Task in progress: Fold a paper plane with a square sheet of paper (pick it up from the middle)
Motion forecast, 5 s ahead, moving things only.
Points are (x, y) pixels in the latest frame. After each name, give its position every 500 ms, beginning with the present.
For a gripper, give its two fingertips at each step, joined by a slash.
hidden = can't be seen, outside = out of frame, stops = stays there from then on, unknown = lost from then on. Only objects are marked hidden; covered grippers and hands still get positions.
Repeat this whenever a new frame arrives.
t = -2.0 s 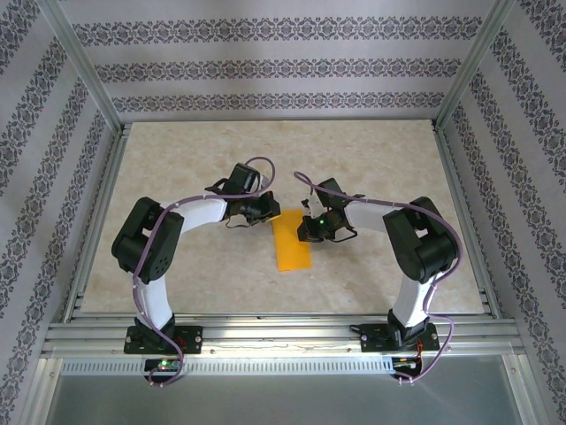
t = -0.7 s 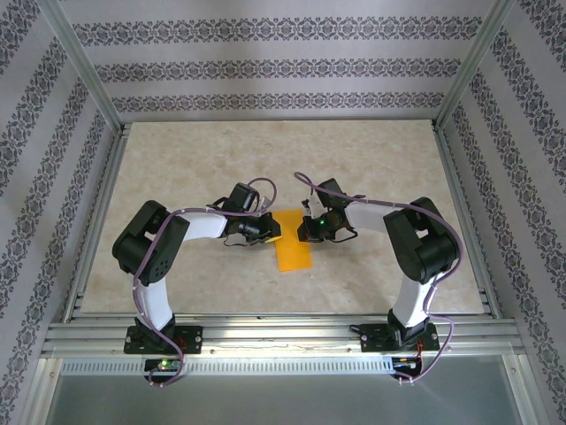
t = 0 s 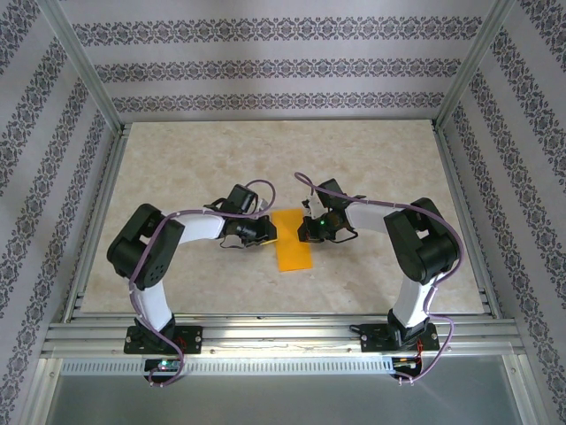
robot's left gripper: (275, 239)/(277, 238) (285, 248)/(286, 248) (280, 257)/(281, 257) (288, 264)/(290, 263) (284, 268)/(286, 267) (284, 211)/(286, 210) (286, 212)/(288, 211) (283, 217)/(285, 216) stops
robot's right gripper: (301, 240)/(301, 240) (301, 240)/(301, 240) (301, 240)/(301, 240) (301, 240)/(301, 240) (302, 241)/(302, 241) (311, 234)/(315, 235) (315, 255)/(320, 258) (312, 260)/(319, 264) (308, 264)/(316, 268) (308, 264)/(315, 269) (304, 269)/(311, 276)

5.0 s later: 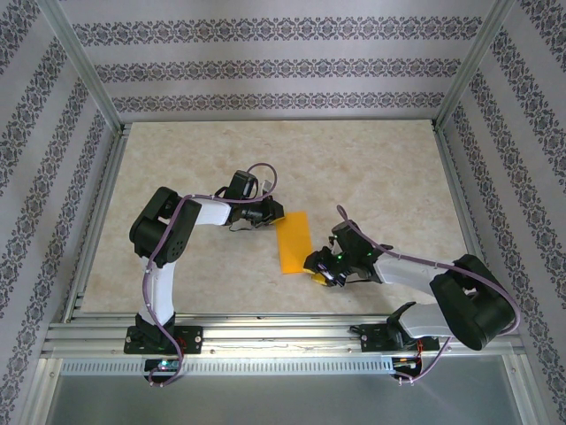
robot's right gripper: (304, 269)/(311, 277) (299, 269)/(307, 277) (299, 267)/(306, 275) (299, 260)/(305, 267) (299, 255)/(306, 261) (307, 254)/(314, 261) (320, 253)/(329, 259) (317, 254)/(325, 260) stops

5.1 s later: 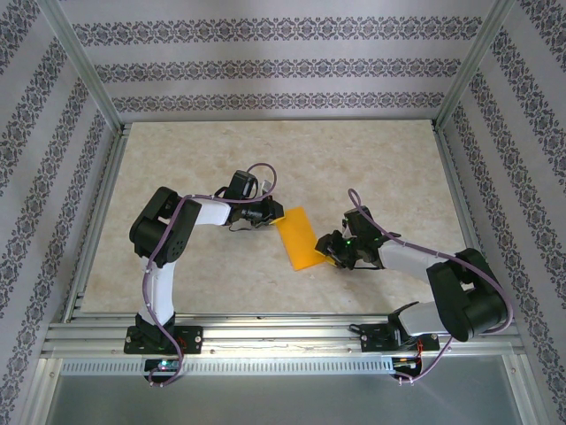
robot's left gripper: (283, 216)/(284, 215) (284, 218)/(285, 217) (285, 217)/(287, 216) (287, 211)/(292, 210) (274, 199)/(283, 198) (279, 211)/(286, 212) (305, 253)/(312, 266) (306, 256)/(313, 270) (307, 253)/(311, 261) (309, 249)/(314, 258) (309, 253)/(310, 255)
robot's right gripper: (317, 250)/(324, 256) (310, 243)/(316, 249) (304, 236)/(311, 241) (307, 237)/(308, 238) (311, 238)/(311, 238) (308, 235)/(310, 238) stops

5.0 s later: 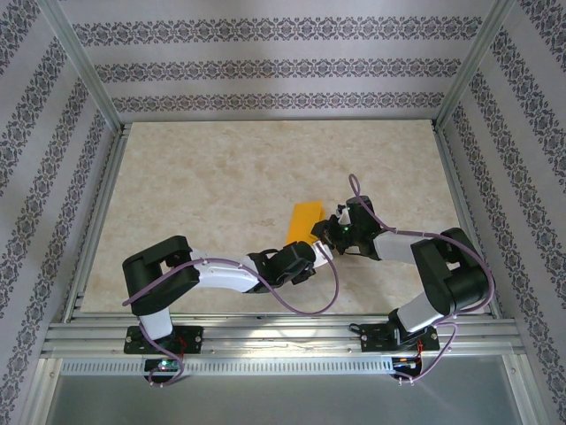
robot's right gripper: (310, 233)/(311, 236) (316, 233)/(321, 238) (336, 234)/(343, 239) (333, 253)/(335, 254) (327, 261)/(328, 262) (315, 258)/(315, 258) (317, 263)/(317, 263) (324, 261)/(324, 261) (317, 256)/(317, 256) (313, 253)/(313, 253) (312, 254)/(313, 254)

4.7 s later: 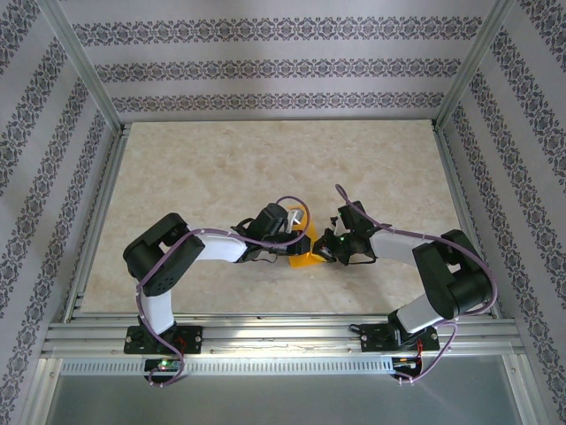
robot's left gripper: (310, 246)/(311, 246) (307, 248)/(312, 247) (307, 246)/(307, 246) (301, 242)/(301, 242) (299, 237)/(300, 238) stops

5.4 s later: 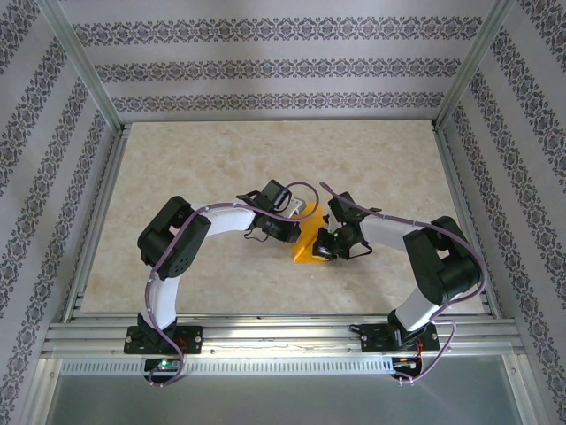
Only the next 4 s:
robot's right gripper: (315, 256)/(315, 256) (314, 256)/(314, 256) (314, 256)/(314, 256) (314, 256)/(314, 256) (314, 256)/(314, 256) (314, 256)/(314, 256) (315, 256)/(315, 256) (315, 256)/(315, 256) (307, 238)/(307, 238)

